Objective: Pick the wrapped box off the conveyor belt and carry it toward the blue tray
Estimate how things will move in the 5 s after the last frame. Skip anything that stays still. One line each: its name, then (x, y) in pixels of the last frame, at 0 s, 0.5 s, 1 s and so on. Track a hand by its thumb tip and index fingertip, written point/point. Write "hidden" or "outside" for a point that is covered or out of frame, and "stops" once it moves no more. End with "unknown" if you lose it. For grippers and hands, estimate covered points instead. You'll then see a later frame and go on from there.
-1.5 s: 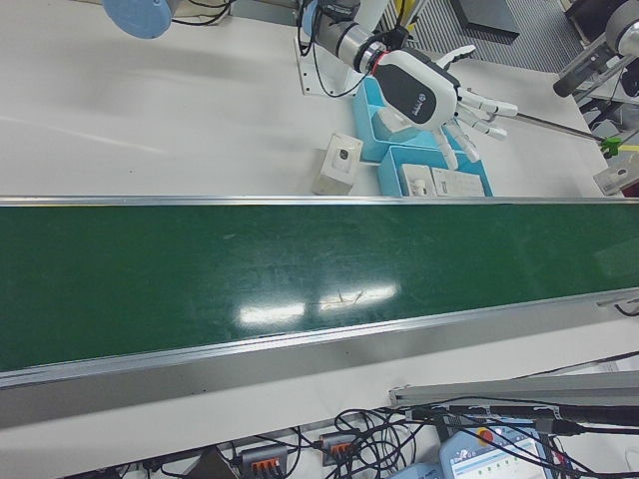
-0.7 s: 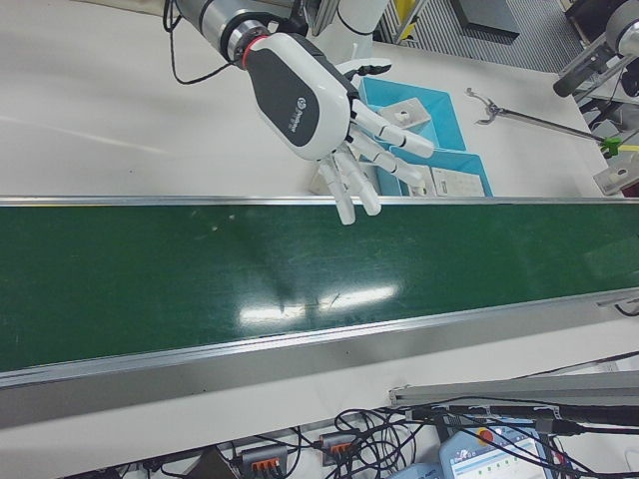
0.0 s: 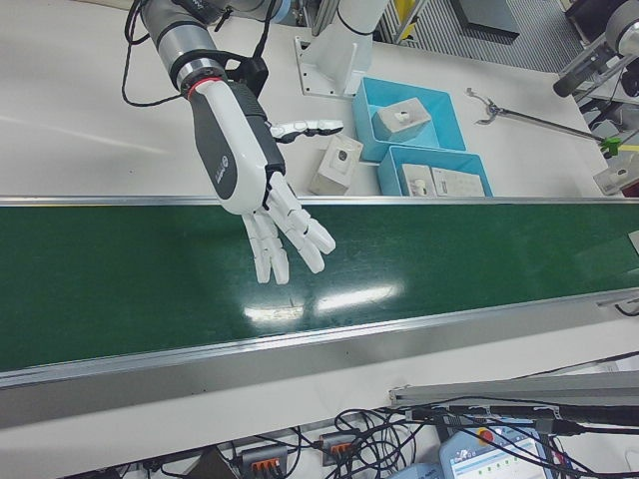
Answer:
white wrapped box: (636, 242) (633, 243) (629, 244) (626, 244) (622, 243) (618, 242) (614, 241) (610, 240) (607, 238) (602, 238) (596, 238)
white robot hand: (342, 126)/(332, 249) (354, 137)/(346, 278) (366, 148)/(360, 307) (361, 159)/(356, 312) (355, 163)/(350, 307) (355, 161)/(351, 305) (355, 157)/(352, 300) (343, 147)/(337, 286) (326, 136)/(318, 268) (347, 126)/(346, 253) (345, 128)/(341, 256)

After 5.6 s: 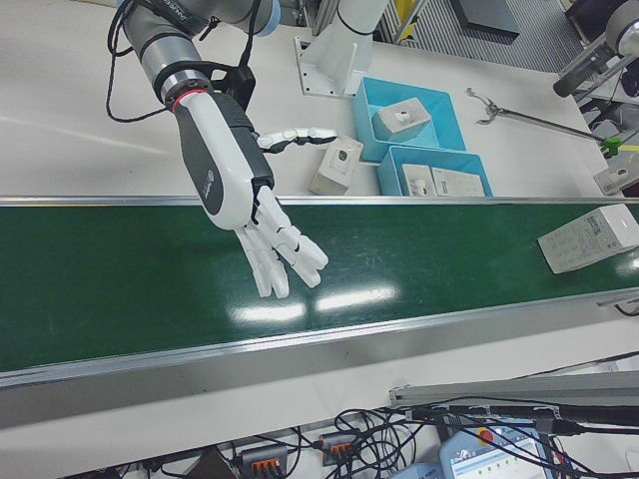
white wrapped box: (589, 238) (581, 239) (572, 239) (563, 240) (553, 241) (543, 241) (532, 241) (522, 242) (510, 242) (498, 243) (485, 244)
small printed box: (619, 176) (619, 176) (619, 176) (619, 176) (619, 176) (619, 176) (619, 176) (624, 183) (628, 190) hidden hidden
white robot hand: (336, 135)/(326, 264) (334, 141)/(321, 270) (331, 148)/(317, 275) (329, 155)/(314, 280) (332, 160)/(319, 283) (334, 163)/(322, 285) (336, 165)/(325, 288) (337, 168)/(326, 289) (338, 170)/(327, 291) (340, 170)/(330, 291) (347, 171)/(338, 291)

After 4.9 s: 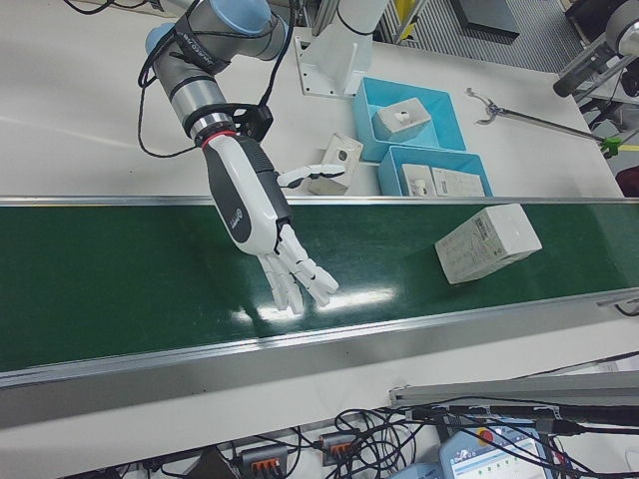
white wrapped box: (487, 243) (475, 244) (462, 245) (449, 245) (434, 246) (419, 246) (404, 247) (389, 247) (374, 247) (367, 245) (371, 237)
white robot hand: (345, 170)/(336, 289) (351, 178)/(343, 296) (357, 186)/(350, 302) (362, 194)/(356, 308) (362, 195)/(357, 309) (361, 197)/(357, 309) (361, 198)/(357, 310) (363, 200)/(358, 311) (365, 201)/(359, 313) (370, 200)/(362, 308) (379, 192)/(369, 292)

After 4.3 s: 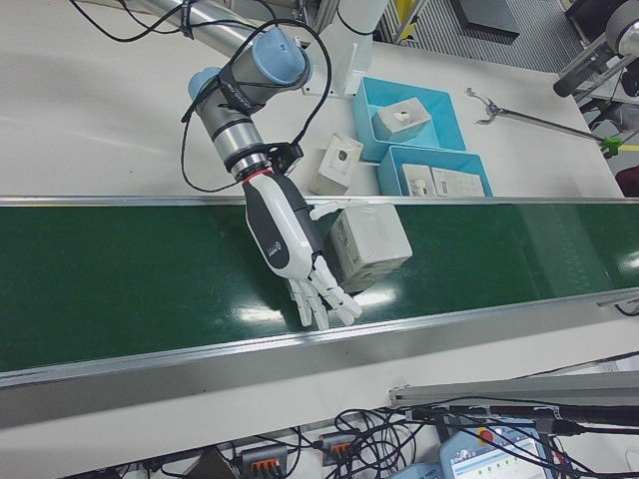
white wrapped box: (365, 247) (369, 240) (373, 233) (377, 226) (435, 169) (494, 112) (496, 92) (488, 95) (481, 101) stops
white robot hand: (366, 203)/(359, 314) (375, 195)/(366, 299) (384, 188)/(373, 283) (393, 181)/(379, 267) (444, 126)/(442, 211) (494, 71)/(505, 155) (496, 56)/(504, 129) (489, 62)/(498, 129) (482, 71)/(494, 133) (477, 77)/(494, 137) (473, 80)/(500, 141)

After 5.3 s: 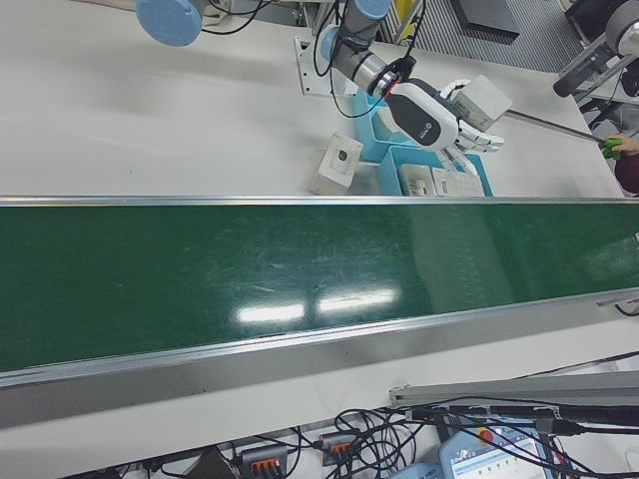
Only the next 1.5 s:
white wrapped box: (478, 105) (461, 120) (444, 136) (426, 152)
white robot hand: (470, 82)/(503, 143) (470, 70)/(506, 140) (470, 59)/(509, 138) (469, 47)/(511, 136)

